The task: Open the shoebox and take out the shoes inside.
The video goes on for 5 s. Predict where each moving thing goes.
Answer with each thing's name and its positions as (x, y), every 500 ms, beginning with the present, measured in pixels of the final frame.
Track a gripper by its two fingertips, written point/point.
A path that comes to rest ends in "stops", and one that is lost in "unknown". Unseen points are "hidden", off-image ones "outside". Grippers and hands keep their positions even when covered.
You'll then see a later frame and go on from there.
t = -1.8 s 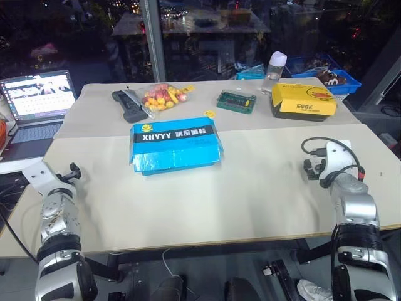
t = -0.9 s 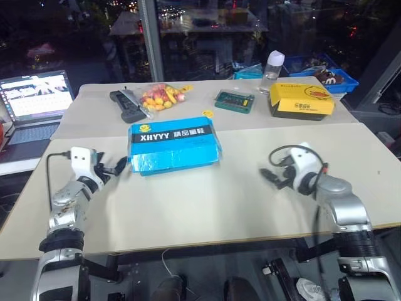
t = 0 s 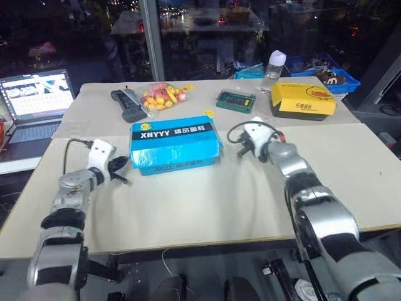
blue shoebox: (175, 145) (184, 144) (187, 166) (191, 166) (195, 166) (198, 166) (197, 165) (195, 162) (188, 160) (186, 161) (184, 161)
cream perforated child's shoe: hidden hidden hidden hidden hidden hidden hidden (195, 167) (190, 166) (187, 167) (185, 167)
cream perforated child's shoe: hidden hidden hidden hidden hidden hidden hidden (188, 154) (183, 153) (180, 153) (179, 154)
left gripper: (127, 157)/(128, 159) (148, 161)/(149, 162) (143, 177)/(145, 179) (149, 186)/(150, 188) (146, 199)/(147, 201) (143, 212)/(143, 214) (148, 214)/(148, 216) (154, 215)/(155, 217) (155, 196)/(155, 198) (147, 179)/(147, 181) (140, 179)/(140, 181)
right gripper: (238, 139)/(242, 137) (222, 145)/(224, 144) (236, 176)/(237, 174) (241, 172)/(242, 170) (237, 188)/(238, 186) (233, 205)/(234, 203) (241, 169)/(242, 167) (256, 113)/(258, 111) (224, 123)/(225, 121) (196, 148)/(198, 139) (190, 169)/(194, 147)

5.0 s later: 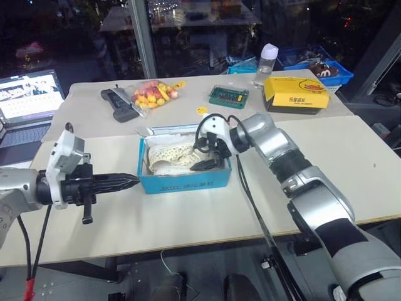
blue shoebox: (184, 161) (186, 163) (183, 160) (184, 157) (185, 155) (195, 145) (205, 144) (204, 148) (201, 150) (198, 151) (194, 151)
cream perforated child's shoe: (185, 167) (186, 174) (184, 168) (185, 158) (186, 148) (198, 132) (205, 129) (195, 126) (213, 102) (305, 138) (314, 158)
cream perforated child's shoe: (179, 154) (179, 154) (179, 154) (183, 146) (188, 138) (201, 128) (209, 130) (201, 137) (192, 146) (188, 149) (184, 149)
left gripper: (140, 179)/(140, 181) (138, 176)/(138, 177) (142, 176)/(142, 178) (141, 176)/(141, 178) (141, 176)/(141, 178) (141, 176)/(141, 177) (143, 176)/(143, 177) (145, 176)/(145, 178) (146, 176)/(146, 178) (149, 178)/(149, 180) (151, 178)/(151, 179)
right gripper: (190, 169)/(194, 147) (194, 182)/(197, 156) (187, 174)/(195, 161) (188, 163)/(197, 151) (189, 153)/(198, 141) (199, 137)/(207, 128) (204, 135)/(211, 128) (193, 131)/(202, 123) (209, 100)/(219, 93) (296, 136)/(305, 130) (293, 139)/(306, 124)

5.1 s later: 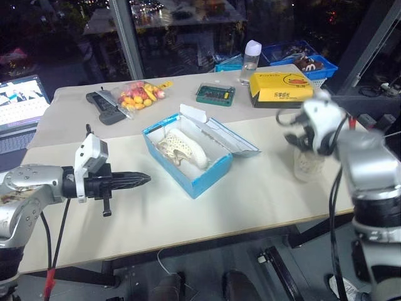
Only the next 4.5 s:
blue shoebox: (193, 151) (199, 152) (199, 152) (197, 152) (195, 151) (193, 149) (194, 149) (194, 150) (194, 149) (205, 150)
cream perforated child's shoe: (310, 161) (317, 164) (315, 165) (311, 166) (313, 164) (313, 164) (314, 163) (315, 161) (321, 167) (329, 169)
cream perforated child's shoe: (183, 149) (189, 150) (189, 151) (187, 153) (186, 99) (270, 103) (281, 149) (281, 160) (289, 168) (298, 169)
left gripper: (151, 177)/(151, 179) (153, 176)/(153, 178) (152, 175)/(152, 177) (152, 175)/(152, 176) (152, 173)/(152, 175) (155, 175)/(155, 177) (157, 175)/(157, 177) (158, 173)/(158, 175) (156, 167)/(156, 168) (109, 162)/(111, 163)
right gripper: (286, 136)/(300, 118) (202, 143)/(211, 123) (190, 150)/(197, 133) (188, 158)/(195, 144) (196, 107)/(207, 95) (278, 109)/(286, 103) (287, 153)/(294, 159) (286, 164)/(293, 164) (274, 147)/(295, 134) (285, 187)/(295, 181)

